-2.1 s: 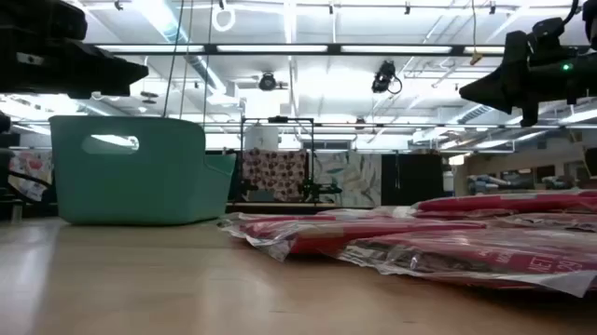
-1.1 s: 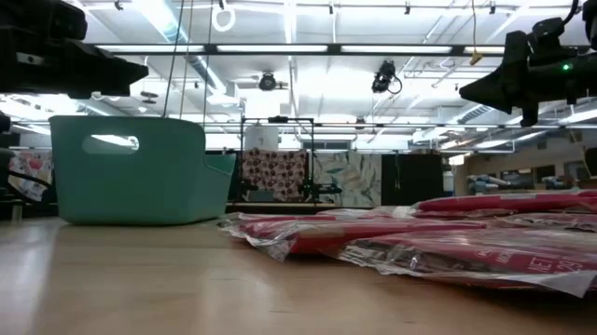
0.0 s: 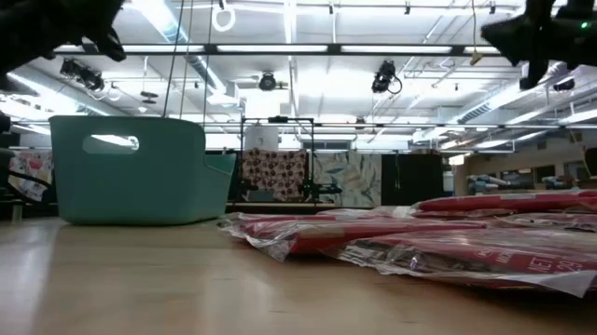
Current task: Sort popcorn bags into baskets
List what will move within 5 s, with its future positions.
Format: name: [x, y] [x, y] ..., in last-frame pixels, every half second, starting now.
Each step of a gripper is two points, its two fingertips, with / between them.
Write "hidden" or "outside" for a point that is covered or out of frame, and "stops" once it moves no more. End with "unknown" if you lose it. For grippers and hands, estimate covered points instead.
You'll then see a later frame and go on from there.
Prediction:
red popcorn bag: [354, 237] [354, 237] [354, 237] [354, 237] [354, 237] [354, 237] [354, 237] [354, 237] [358, 237] [363, 236] [368, 234]
red popcorn bag: [480, 259] [480, 259] [480, 259] [480, 259] [480, 259] [480, 259] [480, 259] [480, 259] [484, 260] [489, 261] [494, 262]
robot's left gripper: outside outside outside [205, 14]/[198, 7] [237, 62]/[231, 57] [253, 101]/[242, 99] [291, 140]/[275, 147] [290, 192]/[276, 205] [291, 201]/[284, 214] [293, 227]/[289, 243] [282, 229]/[282, 230]
robot's right gripper: [481, 23]/[481, 29] [468, 5]/[467, 10] outside/[439, 3] [401, 17]/[400, 22] [373, 19]/[372, 24] [361, 17]/[360, 21] [366, 32]/[365, 36] [371, 44]/[371, 47] [371, 44]/[371, 47] [372, 38]/[372, 42] [373, 36]/[373, 39]

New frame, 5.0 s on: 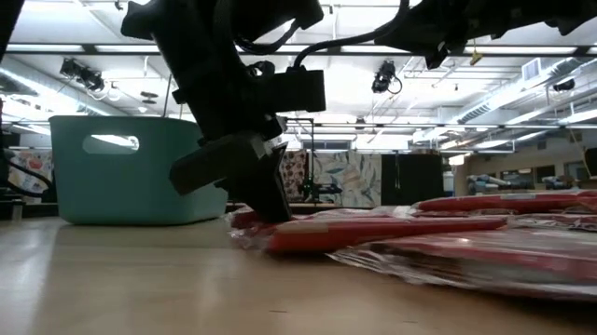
red popcorn bag: [280, 221] [276, 162] [271, 103] [180, 132] [154, 167] hidden hidden hidden hidden hidden hidden
teal plastic basket: [140, 171] [140, 171] [140, 171] [137, 171] [126, 171] stops
robot's left gripper: [282, 229]/[282, 230] [286, 128]/[286, 128] [258, 79]/[258, 79] [180, 116]/[180, 116] [162, 141]/[162, 141] [171, 141]/[175, 144] [243, 134]/[245, 133] [267, 178]/[269, 177] [333, 198]/[335, 202] [363, 206]/[356, 218] [378, 200]/[369, 212]
robot's right gripper: [373, 36]/[373, 39] [373, 36]/[373, 40] [373, 36]/[373, 40] [373, 35]/[373, 39] [373, 34]/[372, 38] [373, 34]/[372, 38] [373, 34]/[372, 38] [373, 35]/[372, 38] [389, 42]/[389, 44] [401, 29]/[401, 31] [401, 31]/[401, 33]

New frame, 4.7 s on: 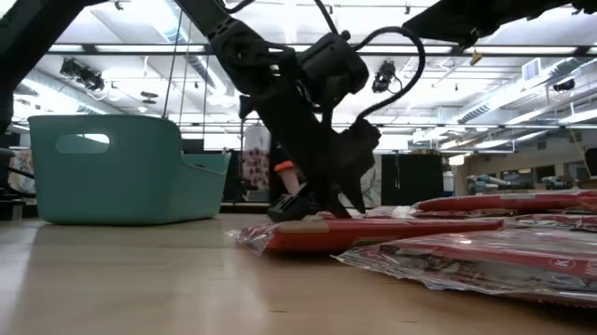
red popcorn bag: [382, 215] [383, 215] [384, 215] [384, 215] [374, 174] [326, 134] [249, 100] [175, 104] [145, 138] [145, 155] [151, 158]
red popcorn bag: [506, 202] [507, 202] [508, 202] [509, 202] [515, 202] stops
robot's left gripper: [366, 211]/[357, 222] [381, 202]/[371, 214] [388, 207]/[375, 218] [383, 217]/[382, 218] [368, 150]/[368, 150] [316, 83]/[316, 83] [241, 54]/[241, 54] [175, 58]/[175, 58] [170, 108]/[170, 108] [177, 129]/[178, 129] [191, 110]/[191, 109]

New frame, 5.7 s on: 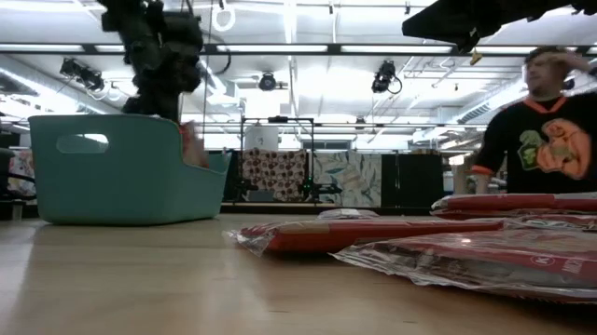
red popcorn bag: [348, 215] [348, 215] [348, 215] [348, 215] [348, 215] [348, 215] [348, 215] [348, 215] [348, 215] [341, 207] [307, 162]
robot's left gripper: [174, 134]/[174, 133] [159, 153]/[161, 151] [159, 136]/[167, 131] [234, 94]/[237, 84] [259, 105]/[261, 96] [266, 101]/[267, 95] [317, 171]/[319, 177] [338, 189]/[343, 196] [346, 205]/[352, 219] [344, 216]/[345, 224] [331, 184]/[331, 184]
robot's right gripper: [402, 28]/[401, 31] [402, 28]/[401, 31] [402, 28]/[401, 31] [397, 34]/[397, 37] [395, 44]/[395, 46] stops

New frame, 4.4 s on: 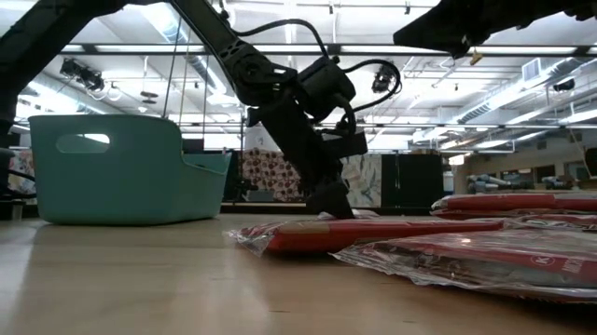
red popcorn bag: [348, 216] [314, 171] [280, 125] [240, 85] [186, 124] hidden hidden hidden hidden hidden hidden
robot's left gripper: [345, 214]/[348, 224] [331, 207]/[331, 207] [299, 99]/[299, 99] [230, 44]/[230, 44] [187, 87]/[187, 87] [142, 136]/[140, 136] [144, 127]/[136, 125] [151, 91]/[139, 87] [151, 100]/[137, 99] [183, 51]/[172, 49] [196, 62]/[187, 61]
robot's right gripper: [392, 39]/[392, 42] [393, 41]/[393, 43] [393, 41]/[393, 44] [393, 40]/[393, 43] [392, 35]/[392, 38] [395, 32]/[395, 35] [394, 31]/[393, 34] [384, 45]/[383, 48] [360, 90]/[360, 92] [350, 125]/[351, 125] [380, 150]/[382, 148]

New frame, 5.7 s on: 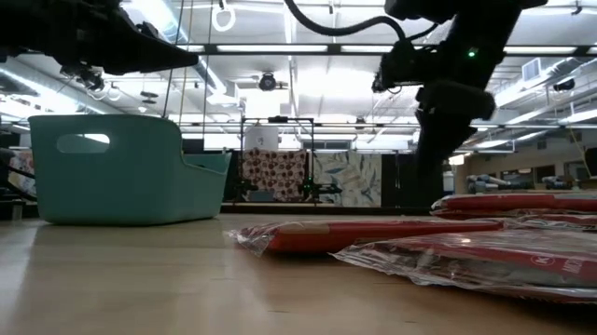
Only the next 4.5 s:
red popcorn bag: [518, 202] [516, 202] [515, 202] [514, 202] [514, 202] [515, 202] [487, 184] [402, 140] [308, 112] [263, 107]
robot's left gripper: [198, 58]/[192, 57] [199, 64]/[192, 63] [199, 64]/[193, 64] [202, 67]/[197, 67] [202, 69]/[197, 70] [202, 69]/[197, 70] [202, 65]/[196, 62] [189, 27]/[179, 18] [176, 11]/outside [175, 11]/outside
robot's right gripper: [419, 180]/[418, 174] [559, 191]/[534, 184] outside/[559, 199] [571, 214]/[542, 188] [547, 216]/[530, 198] [559, 224]/[545, 206] [517, 176]/[516, 176] [425, 106]/[425, 105] [321, 89]/[321, 89] [261, 80]/[261, 80]

